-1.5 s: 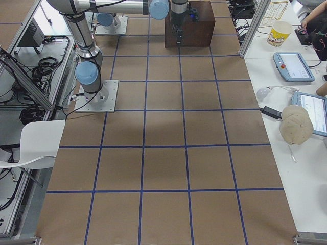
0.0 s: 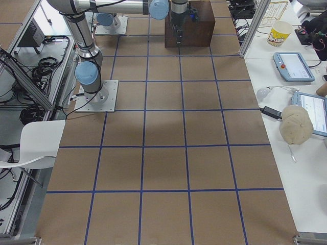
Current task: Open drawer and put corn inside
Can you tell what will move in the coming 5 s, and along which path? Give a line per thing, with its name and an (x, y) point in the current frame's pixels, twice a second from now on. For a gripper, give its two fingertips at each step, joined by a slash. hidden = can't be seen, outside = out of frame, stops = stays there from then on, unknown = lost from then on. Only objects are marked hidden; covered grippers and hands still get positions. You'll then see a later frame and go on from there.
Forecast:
robot's left gripper: outside/(173, 3) outside/(173, 3) outside/(173, 3) outside/(173, 3) outside outside outside outside (179, 2)/(179, 4) (180, 7)/(180, 8) (182, 9)/(182, 10)

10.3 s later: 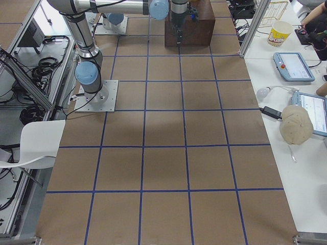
robot's left gripper: (183, 8)/(182, 10) (184, 7)/(182, 9) (184, 6)/(183, 8) (185, 5)/(183, 7) (185, 4)/(182, 7) (184, 3)/(182, 5) outside/(181, 1) outside outside outside/(178, 3) (171, 0)/(176, 5)

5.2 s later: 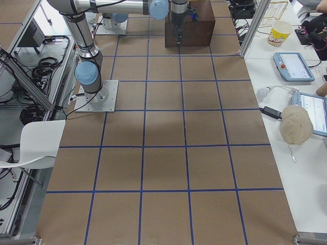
robot's left gripper: (171, 0)/(175, 5) (170, 3)/(175, 7) (170, 4)/(175, 9) (171, 7)/(173, 9) (174, 3)/(175, 5) outside outside outside outside (185, 4)/(185, 5) (183, 7)/(183, 8)

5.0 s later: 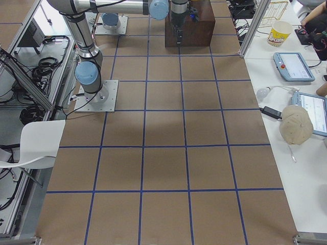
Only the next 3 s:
robot's left gripper: (183, 7)/(183, 8) (183, 6)/(184, 10) (184, 1)/(184, 7) outside outside/(184, 1) (182, 0)/(182, 5) (178, 3)/(178, 7)

